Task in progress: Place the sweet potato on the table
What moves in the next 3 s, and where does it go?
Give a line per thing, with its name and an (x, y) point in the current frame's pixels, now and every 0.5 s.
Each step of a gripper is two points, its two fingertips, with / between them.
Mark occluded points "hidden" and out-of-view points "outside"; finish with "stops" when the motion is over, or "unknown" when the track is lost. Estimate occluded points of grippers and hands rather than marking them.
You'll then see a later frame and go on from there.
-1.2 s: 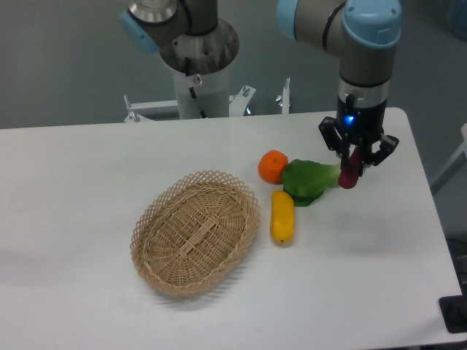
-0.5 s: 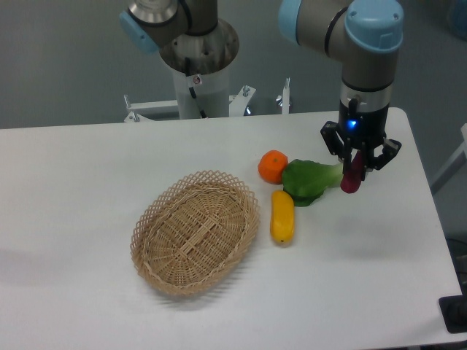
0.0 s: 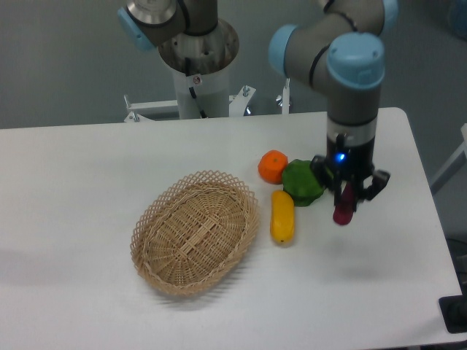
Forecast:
purple sweet potato: (346, 203) (323, 257) (307, 271) (301, 273) stops
gripper: (357, 207)/(339, 201) (333, 263)/(317, 256) (317, 279)/(302, 271) (311, 279)/(295, 270) (332, 274)/(291, 261) (362, 244)/(315, 237) (388, 195)/(343, 181)

